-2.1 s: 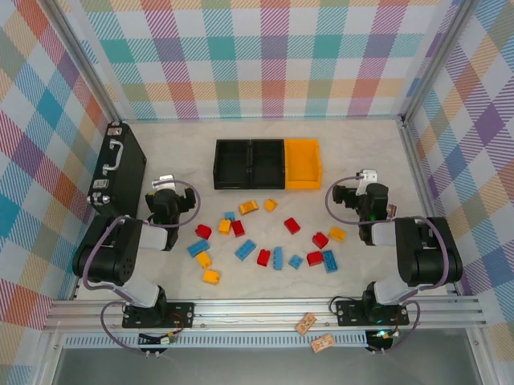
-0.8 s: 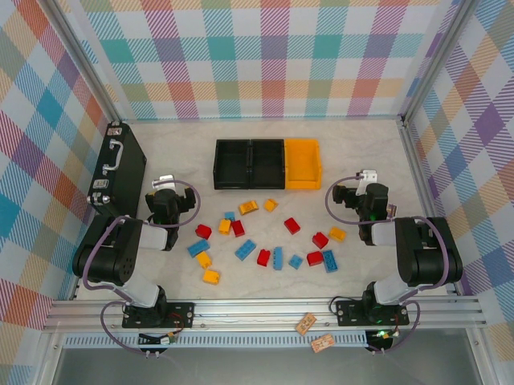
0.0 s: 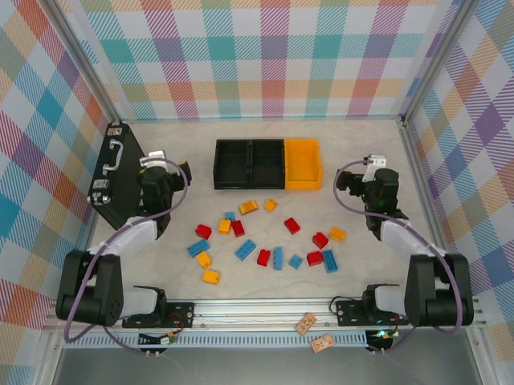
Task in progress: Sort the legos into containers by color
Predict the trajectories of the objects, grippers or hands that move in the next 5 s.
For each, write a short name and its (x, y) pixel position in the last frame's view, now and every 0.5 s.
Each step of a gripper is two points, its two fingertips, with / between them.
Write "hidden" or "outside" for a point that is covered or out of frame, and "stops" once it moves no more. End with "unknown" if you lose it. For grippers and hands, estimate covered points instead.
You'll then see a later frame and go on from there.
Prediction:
red lego brick: (292, 225) (292, 225) (292, 225) (292, 226) (292, 226) (290, 218) (294, 192) (303, 172) (301, 172) (299, 174) (299, 175)
robot's left gripper: (150, 170)/(179, 164) (167, 182)/(188, 172) (196, 217)/(211, 210) (207, 234)/(224, 228) (207, 237)/(224, 230) (210, 237)/(227, 231) (222, 228)/(239, 222) (234, 228)/(252, 225) (233, 228)/(251, 225) (227, 228)/(246, 225) (220, 226)/(240, 222)
robot's right gripper: (343, 170)/(371, 172) (349, 175)/(368, 187) (320, 213)/(337, 219) (291, 224)/(309, 222) (286, 228)/(297, 225) (285, 222)/(293, 220) (294, 186)/(302, 186) (299, 169)/(307, 169) (299, 170)/(307, 170) (296, 165)/(308, 166) (301, 174)/(315, 176)

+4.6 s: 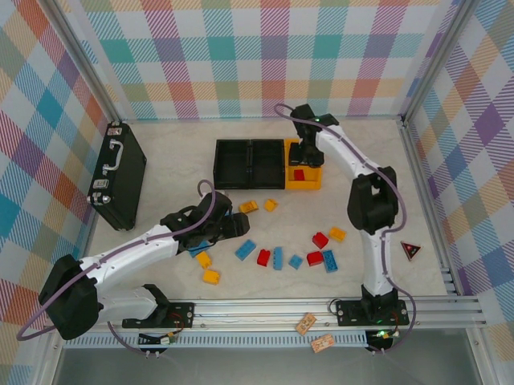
yellow lego brick: hidden hidden hidden (225, 227) (224, 226) (226, 217) (228, 190) (231, 171) (233, 171) (234, 173) hidden
robot's left gripper: (225, 228)/(244, 224) (220, 226)/(240, 221) (216, 224)/(232, 223) (216, 227)/(229, 227) (217, 227)/(227, 227) (221, 220)/(227, 220) (227, 183)/(233, 183) (228, 169)/(233, 169) (225, 167)/(237, 166) (223, 167)/(236, 165) (239, 200)/(252, 198)
robot's right gripper: (296, 164)/(309, 165) (301, 183)/(315, 184) (300, 214)/(313, 215) (297, 220)/(310, 222) (296, 220)/(309, 222) (292, 220)/(304, 222) (280, 212)/(292, 213) (279, 213)/(291, 214) (280, 213)/(292, 213) (283, 215)/(296, 216) (312, 236)/(330, 239)

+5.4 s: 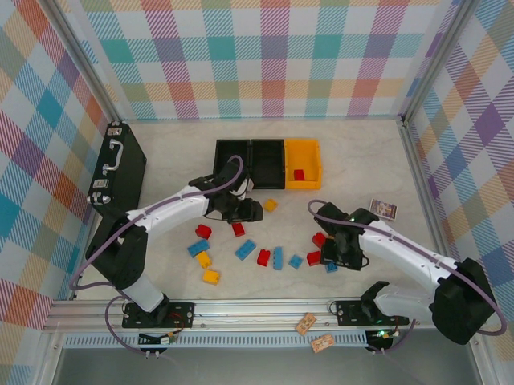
long blue lego brick: (329, 261) (330, 261) (329, 259) (319, 242) (296, 208) (273, 174) stops
robot's left gripper: (247, 219)/(259, 218) (251, 223)/(263, 222) (251, 224)/(263, 223) (250, 221)/(263, 219) (235, 217)/(248, 214) (221, 223)/(235, 219) (219, 225)/(232, 220) (218, 226)/(232, 221) (221, 226)/(234, 222) (239, 226)/(252, 223) (252, 227)/(266, 227)
robot's right gripper: (328, 262)/(347, 265) (322, 266)/(341, 268) (322, 265)/(332, 266) (317, 246)/(326, 247) (282, 206)/(290, 206) (267, 178)/(275, 179) (264, 175)/(272, 175) (262, 175)/(274, 175) (274, 180)/(288, 180) (302, 221)/(322, 223) (312, 232)/(332, 241)

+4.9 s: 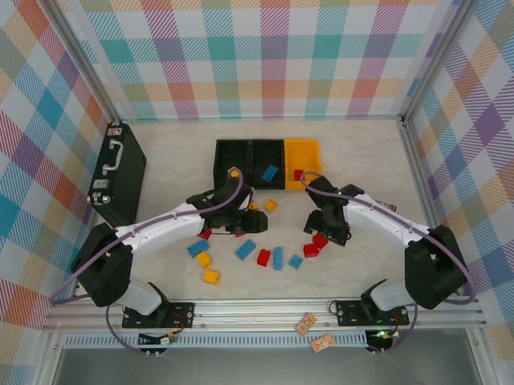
red lego brick: (320, 240) (319, 240) (318, 239) (313, 201) (311, 173) (310, 171) stops
robot's left gripper: (251, 227)/(265, 226) (254, 231)/(268, 231) (254, 231)/(268, 231) (251, 228)/(265, 228) (250, 225)/(264, 224) (250, 225)/(264, 224) (249, 224)/(263, 223) (243, 223)/(257, 222) (249, 229)/(263, 228) (256, 240)/(269, 239) (257, 242)/(271, 242)
robot's right gripper: (312, 232)/(333, 240) (312, 232)/(329, 241) (314, 234)/(324, 239) (310, 195)/(320, 200) (310, 166)/(319, 170) (306, 168)/(317, 171) (304, 167)/(319, 172) (306, 188)/(321, 193) (309, 222)/(327, 227) (304, 247)/(322, 248) (308, 249)/(318, 249)

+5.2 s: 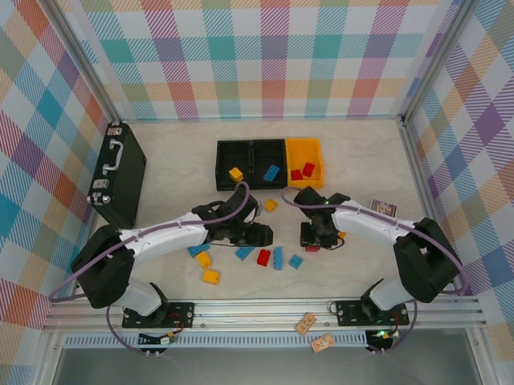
red lego brick: (312, 245) (304, 197) (304, 168) (299, 162) (300, 155) stops
robot's left gripper: (256, 241)/(270, 241) (255, 237)/(269, 236) (253, 227)/(267, 227) (252, 226)/(266, 226) (243, 226)/(258, 225) (229, 227)/(245, 224) (224, 233)/(242, 228) (232, 231)/(238, 230) (237, 222)/(243, 222) (271, 193)/(276, 193) (297, 179)/(302, 178)
robot's right gripper: (308, 244)/(318, 245) (301, 195)/(311, 196) (299, 164)/(309, 167) (294, 157)/(307, 161) (299, 163)/(313, 167) (299, 196)/(314, 199) (292, 222)/(307, 225) (290, 228)/(304, 230) (290, 227)/(304, 230) (308, 224)/(322, 230) (317, 234)/(331, 241)

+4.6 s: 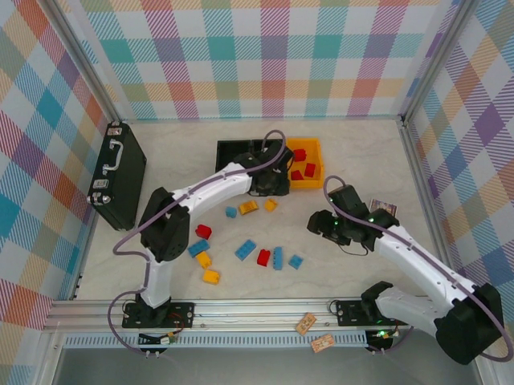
yellow lego brick: hidden hidden hidden hidden (337, 234) (335, 233) (333, 230) (305, 205) (274, 183) (259, 181) (244, 179)
robot's left gripper: (277, 189)/(283, 189) (300, 177)/(305, 176) (297, 172)/(310, 171) (288, 181)/(301, 180) (273, 205)/(287, 205) (265, 222)/(278, 222) (263, 225)/(276, 226) (248, 230)/(262, 228) (221, 234)/(235, 230) (213, 239)/(227, 234) (212, 240)/(225, 234)
robot's right gripper: (312, 226)/(325, 232) (317, 235)/(331, 242) (318, 235)/(331, 242) (319, 234)/(336, 243) (327, 228)/(349, 239) (326, 228)/(346, 239) (327, 227)/(339, 233) (312, 201)/(323, 206) (260, 177)/(271, 180) (230, 165)/(241, 168) (221, 169)/(233, 173)

